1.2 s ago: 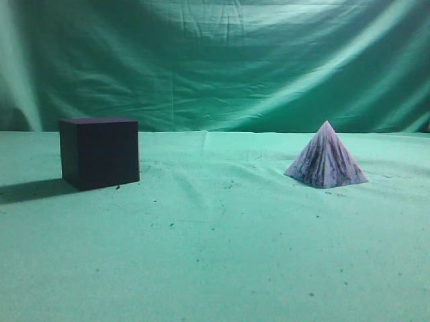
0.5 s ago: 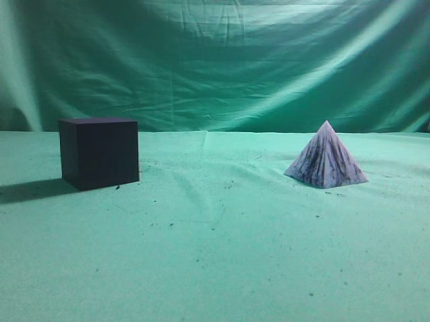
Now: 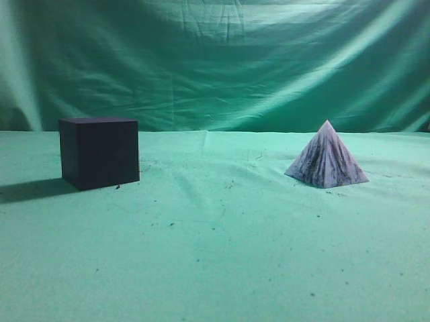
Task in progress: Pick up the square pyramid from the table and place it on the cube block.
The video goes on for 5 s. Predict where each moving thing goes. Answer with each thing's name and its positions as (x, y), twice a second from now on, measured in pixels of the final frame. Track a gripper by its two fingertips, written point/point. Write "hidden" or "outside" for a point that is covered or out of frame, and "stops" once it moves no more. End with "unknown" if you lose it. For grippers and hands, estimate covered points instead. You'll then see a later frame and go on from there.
marbled square pyramid: (327, 161) (327, 161) (327, 161) (327, 161) (327, 161) (324, 163) (318, 165) (309, 126) (218, 108) (124, 94) (99, 97)
black robot gripper: outside outside outside outside (294, 162)/(351, 152) (294, 170)/(348, 158) (295, 185)/(341, 170) (289, 146)/(326, 132) (195, 128)/(238, 116) (97, 112)/(149, 103) (68, 107)/(137, 100)

